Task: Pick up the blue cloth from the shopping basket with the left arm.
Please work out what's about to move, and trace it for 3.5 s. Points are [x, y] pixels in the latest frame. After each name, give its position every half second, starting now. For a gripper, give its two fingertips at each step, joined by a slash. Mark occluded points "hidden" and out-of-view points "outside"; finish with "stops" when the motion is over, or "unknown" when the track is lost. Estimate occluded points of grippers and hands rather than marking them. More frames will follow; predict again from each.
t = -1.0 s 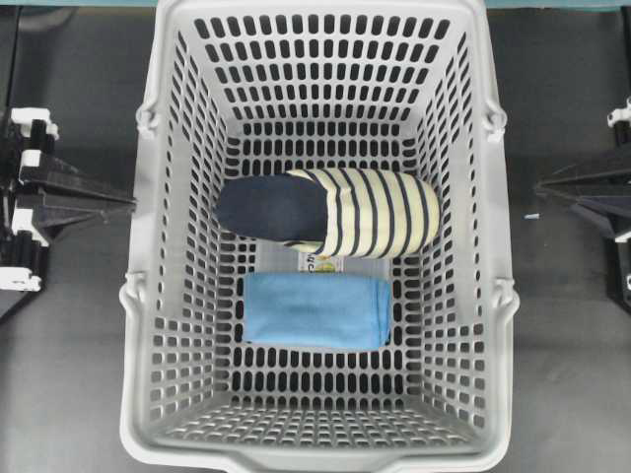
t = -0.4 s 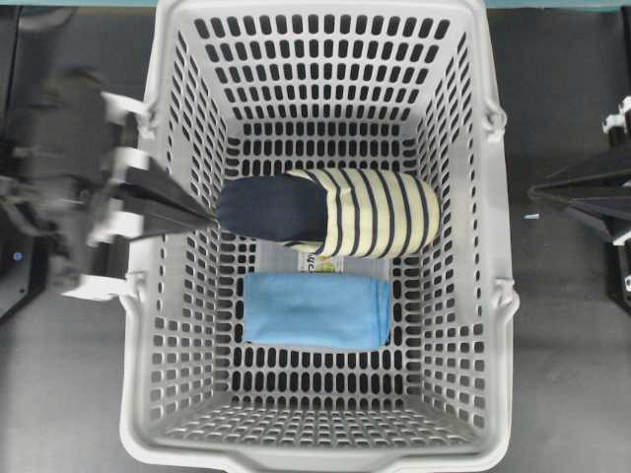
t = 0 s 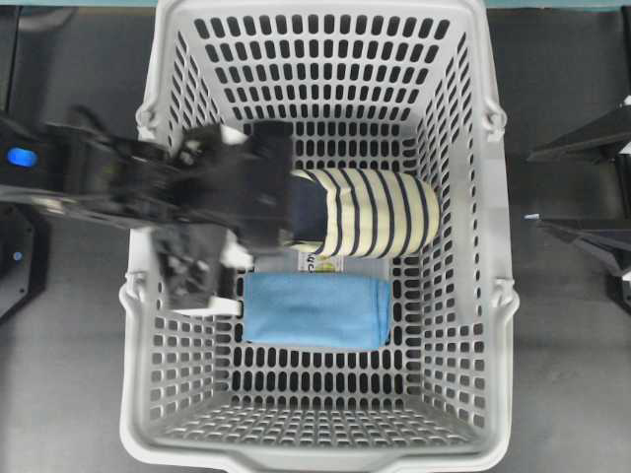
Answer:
folded blue cloth: [315, 310] [315, 310] [315, 310] [322, 302] [329, 293] stops
left gripper: [275, 204]/[266, 273] [303, 245]/[294, 326] [303, 266]/[295, 341] [300, 271]/[295, 320] [298, 276]/[295, 299] [297, 278]/[295, 291] stops

